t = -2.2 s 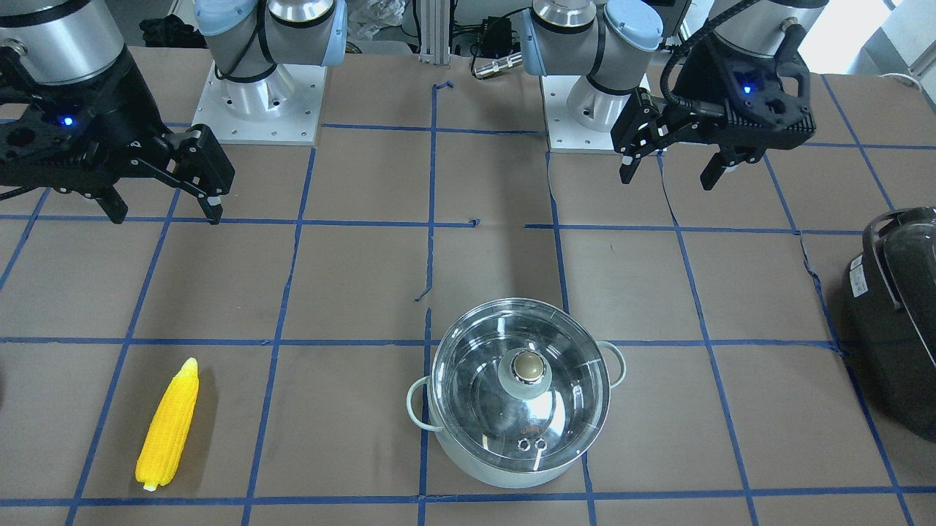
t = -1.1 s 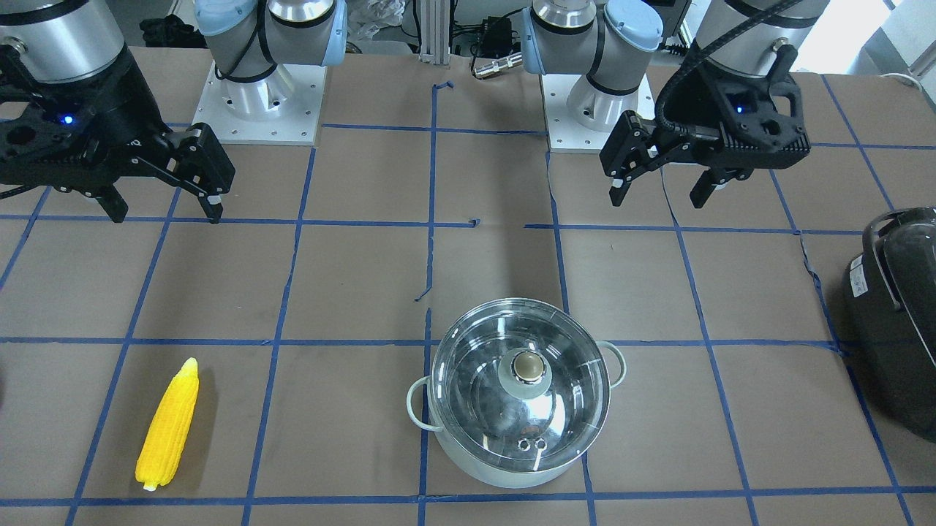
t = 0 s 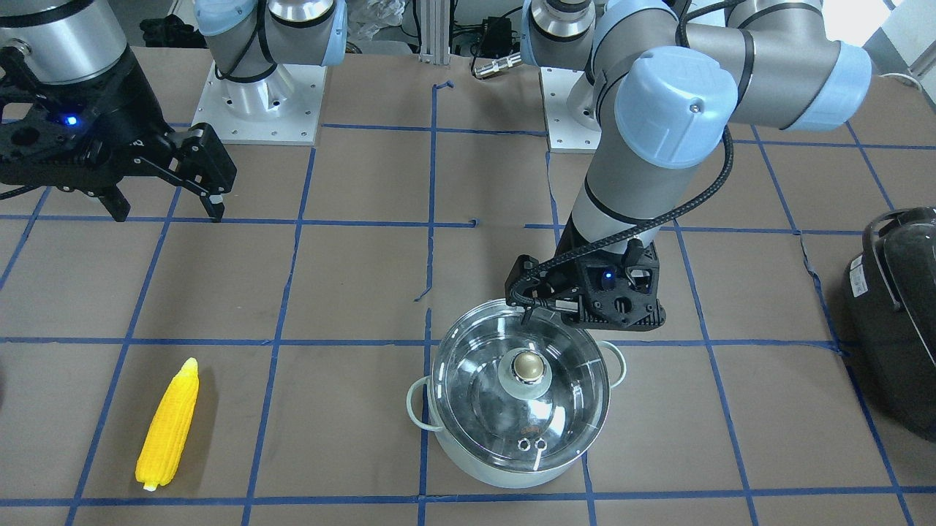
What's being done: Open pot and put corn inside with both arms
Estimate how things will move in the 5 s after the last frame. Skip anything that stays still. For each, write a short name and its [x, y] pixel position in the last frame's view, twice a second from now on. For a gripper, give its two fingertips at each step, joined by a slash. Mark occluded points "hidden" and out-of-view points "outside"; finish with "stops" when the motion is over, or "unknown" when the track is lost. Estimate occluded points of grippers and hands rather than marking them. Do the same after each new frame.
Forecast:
glass pot lid: [521, 383] [521, 383] [521, 383] [521, 383] [521, 383] [525, 380] [529, 377] [580, 371] [662, 364] [743, 360] [741, 369]
robot's left gripper: [596, 320]/[526, 317] [576, 346]/[507, 346] [558, 364]/[494, 367] [561, 367]/[498, 372] [556, 369]/[499, 373] [542, 371]/[505, 373] [545, 368]/[509, 370] [595, 347]/[557, 348] [733, 345]/[695, 345] [786, 346]/[754, 342] [762, 366]/[732, 362]

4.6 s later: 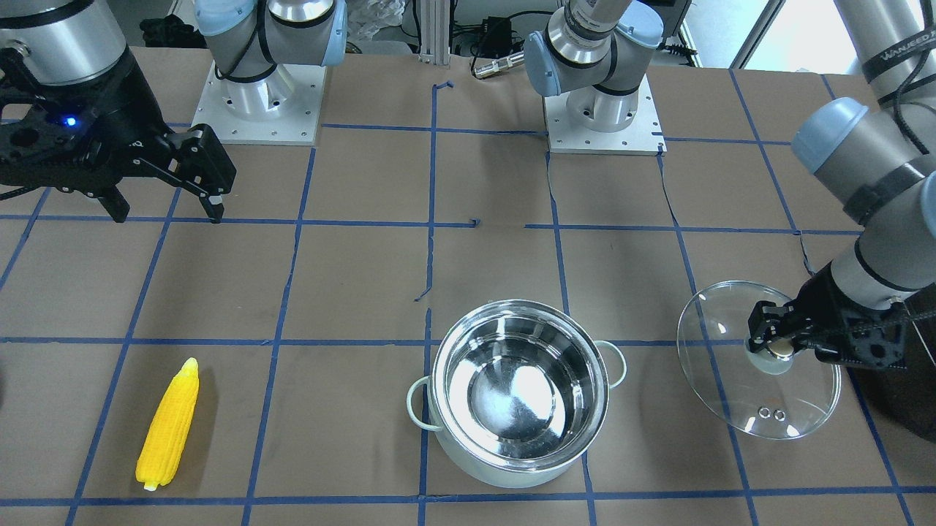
glass pot lid: [759, 359] [737, 371] [727, 373] [725, 370] stops
robot's left gripper: [783, 352]/[751, 348] [758, 367]/[729, 363] [741, 369]/[712, 366] [730, 361]/[702, 357] [736, 361]/[707, 356] [747, 356]/[719, 353] [746, 355]/[718, 352] [760, 349]/[715, 345] [746, 296]/[686, 292] [693, 220]/[621, 213] [654, 194]/[579, 187]
robot's right gripper: [215, 217]/[128, 215] [216, 217]/[129, 216] [216, 216]/[129, 215] [216, 216]/[129, 215] [215, 216]/[128, 214] [208, 233]/[122, 232] [151, 290]/[74, 286] [155, 385]/[89, 380] [180, 413]/[120, 409] [193, 422]/[141, 420] [184, 423]/[159, 423]

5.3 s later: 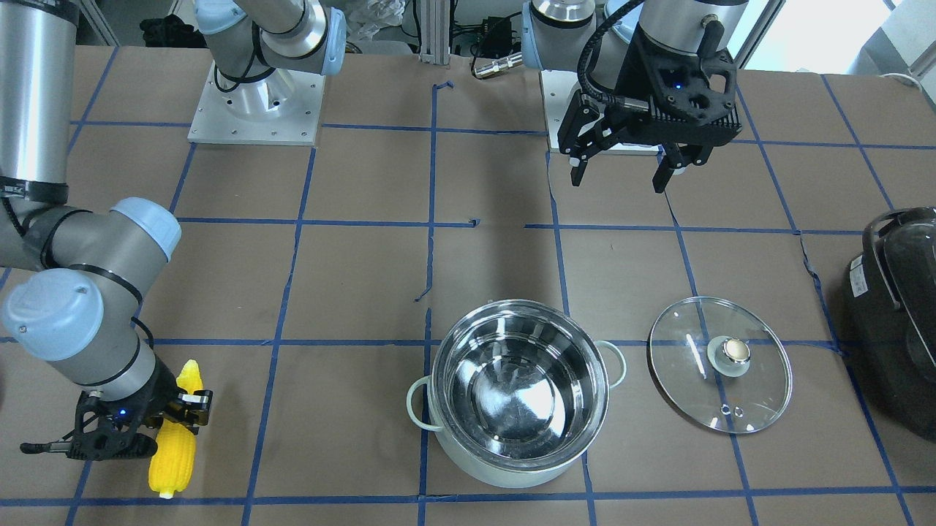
yellow corn cob: [177, 430] [330, 415] [435, 403] [508, 392] [519, 391] [526, 391] stops
robot's right gripper: [204, 427]/[181, 428] [334, 415]/[309, 418] [477, 372]/[454, 377] [520, 373]/[499, 380] [532, 358]/[479, 374] [479, 316]/[414, 328] [315, 283]/[238, 289] [200, 238]/[112, 231] [209, 216]/[122, 211] [241, 223]/[155, 223] [242, 224]/[156, 223]

